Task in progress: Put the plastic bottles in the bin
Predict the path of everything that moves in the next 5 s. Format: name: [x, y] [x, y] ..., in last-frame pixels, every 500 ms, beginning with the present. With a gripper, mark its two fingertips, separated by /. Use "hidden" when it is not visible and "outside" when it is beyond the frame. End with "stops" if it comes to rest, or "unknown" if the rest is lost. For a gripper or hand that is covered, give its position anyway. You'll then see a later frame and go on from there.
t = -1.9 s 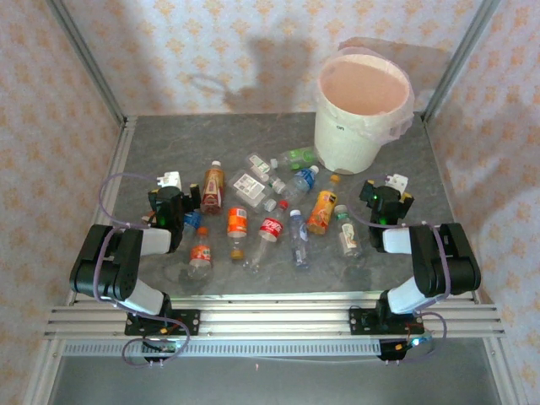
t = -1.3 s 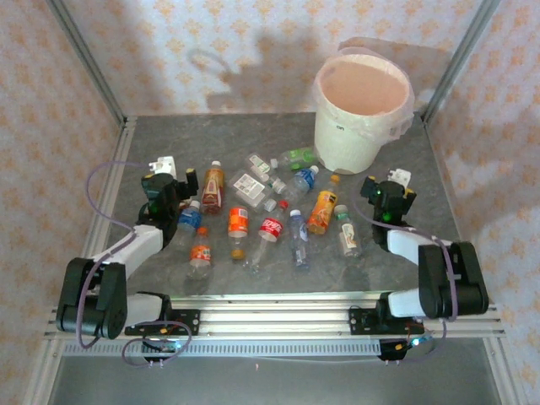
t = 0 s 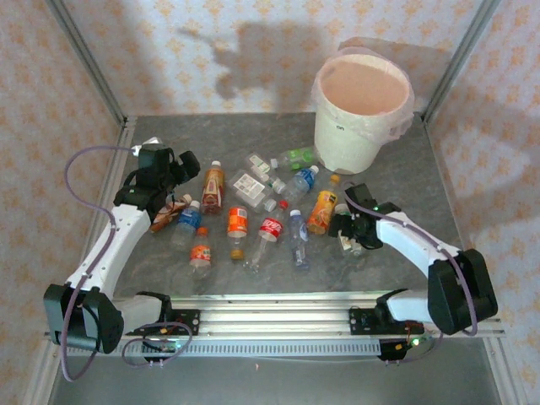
clear bottle with green and white label: [347, 232] [348, 235] [354, 231] [345, 171] [337, 78] [354, 69] [346, 76] hidden hidden hidden hidden
robot's left gripper: [161, 174]/[189, 160] [161, 176]/[189, 162] [162, 175]/[190, 161] [172, 180]/[197, 161] [162, 203]/[183, 178] [153, 220]/[170, 192] [152, 234]/[168, 206] [153, 238]/[168, 209] [153, 243]/[166, 214] [145, 236]/[163, 209] [154, 233]/[162, 204]
robot's right gripper: [337, 231]/[366, 238] [345, 237]/[365, 245] [352, 228]/[367, 235] [334, 169]/[348, 174] [325, 85]/[339, 90] [352, 68]/[366, 73] [334, 82]/[346, 89] [329, 75]/[344, 88] [329, 76]/[347, 93] [336, 75]/[358, 91] [341, 102]/[366, 107]

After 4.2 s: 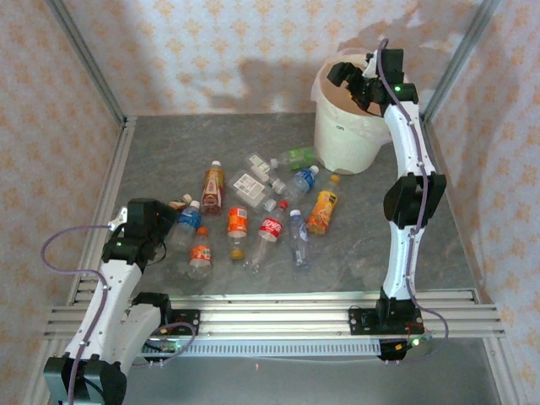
brown coffee bottle: [167, 214] [167, 214] [167, 214] [166, 211] [164, 200] [180, 181] [226, 170] [272, 159] [280, 158] [289, 157] [302, 156]
robot's left gripper: [151, 241]/[166, 213] [148, 238]/[163, 210] [156, 231]/[160, 201] [159, 223]/[159, 199] [156, 207]/[159, 192] [158, 181]/[163, 167] [214, 139]/[224, 130] [273, 153]/[283, 151] [292, 154]/[302, 154] [293, 153]/[303, 154] [286, 153]/[305, 151]
robot's right gripper: [329, 77]/[348, 94] [346, 72]/[370, 86] [324, 135]/[349, 131] [318, 152]/[344, 146] [325, 158]/[352, 153] [328, 159]/[357, 156] [312, 162]/[337, 158] [288, 176]/[309, 171] [278, 181]/[293, 175] [287, 180]/[292, 178] [295, 179]/[301, 177]

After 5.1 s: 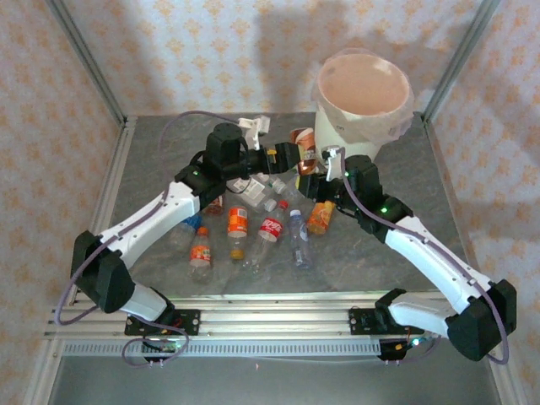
brown coffee bottle: [306, 156] [333, 110] [349, 95] [366, 81] [359, 81] hidden hidden hidden hidden hidden hidden
robot's left gripper: [281, 153]/[302, 151] [235, 163]/[261, 156] [205, 179]/[232, 167] [198, 189]/[224, 176] [197, 190]/[223, 176] [197, 191]/[222, 177] [198, 194]/[222, 179] [196, 197]/[220, 180] [196, 200]/[219, 182] [190, 204]/[213, 186] [187, 205]/[211, 187]
robot's right gripper: [299, 178]/[306, 177] [323, 133]/[331, 133] [360, 93]/[368, 94] [363, 95]/[371, 97] [353, 96]/[367, 99] [348, 96]/[368, 100] [363, 82]/[395, 89] [331, 164]/[360, 169] [289, 233]/[317, 232] [289, 243]/[312, 242] [293, 248]/[308, 247]

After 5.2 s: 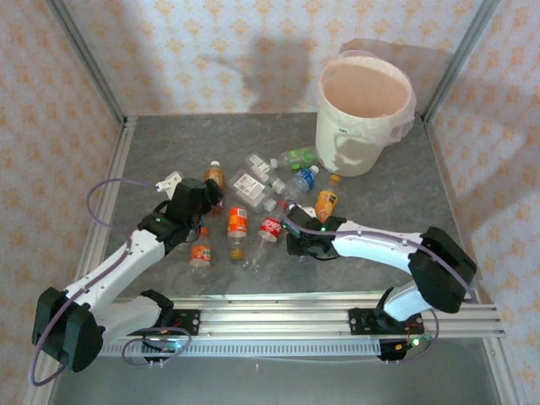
slim bluish water bottle: [298, 235] [294, 205] [301, 139] [339, 88] [378, 69] [391, 66] [389, 78] [384, 91] hidden hidden hidden
robot's left gripper: [186, 205]/[211, 187] [185, 206]/[210, 188] [182, 205]/[206, 186] [175, 210]/[199, 190] [175, 214]/[199, 194] [172, 216]/[196, 196] [157, 218]/[185, 198] [145, 219]/[174, 200] [153, 227]/[183, 212] [164, 231]/[195, 223] [169, 221]/[198, 216]
robot's right gripper: [294, 244]/[307, 242] [289, 216]/[302, 215] [292, 152]/[304, 152] [324, 102]/[338, 102] [369, 82]/[381, 84] [381, 71]/[396, 73] [386, 82]/[408, 84] [388, 82]/[413, 85] [388, 81]/[424, 88] [389, 93]/[425, 105] [383, 122]/[417, 133]

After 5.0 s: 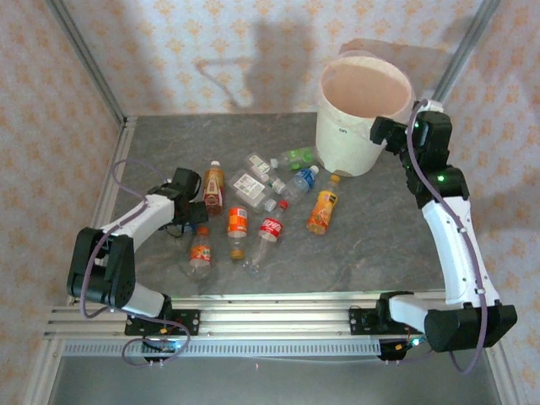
blue-label bottle with white cap: [185, 225] [181, 223] [178, 216] [196, 199] [228, 179] [250, 168] [251, 170] [253, 170] [296, 129] [338, 88] [365, 73]
robot's left gripper: [169, 221]/[198, 216] [166, 221]/[187, 214] [170, 219]/[186, 214] [174, 185]/[187, 176] [225, 164]/[236, 157] [249, 153]/[259, 147] [252, 154]/[261, 147] [251, 156]/[264, 148] [216, 157]/[238, 147] [178, 181]/[204, 162] [175, 192]/[204, 174]
robot's right gripper: [383, 122]/[418, 132] [384, 128]/[418, 139] [376, 125]/[411, 133] [340, 138]/[370, 134] [279, 171]/[303, 161] [247, 187]/[268, 179] [237, 194]/[254, 185] [243, 191]/[256, 185] [253, 185]/[268, 180] [308, 110]/[327, 111] [358, 88]/[378, 91]

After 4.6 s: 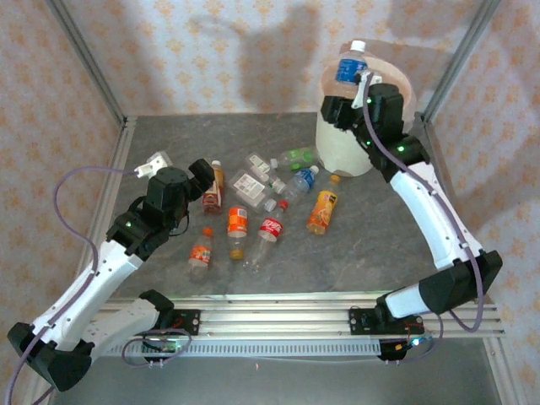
blue-label bottle with white cap: [347, 80] [369, 71] [377, 73] [360, 92] [344, 111] stops
clear bottle with orange label and orange cap: [200, 253] [200, 253] [200, 253] [200, 253] [200, 253] [200, 253] [200, 253] [200, 252] [207, 239] [224, 209] [235, 191]
robot's left gripper: [176, 184]/[202, 165] [176, 192]/[204, 174] [174, 193]/[201, 174] [179, 195]/[207, 178] [172, 211]/[200, 193] [177, 258]/[205, 243] [184, 267]/[213, 256] [191, 272]/[214, 269] [198, 262]/[216, 258] [209, 233]/[226, 229] [253, 185]/[267, 183]
robot's right gripper: [327, 100]/[346, 102] [365, 82]/[385, 86] [368, 87]/[387, 89] [369, 93]/[396, 97] [374, 83]/[410, 90] [374, 103]/[408, 114] [376, 117]/[410, 129] [379, 120]/[413, 133] [363, 123]/[395, 132] [340, 133]/[370, 138] [318, 139]/[344, 143]

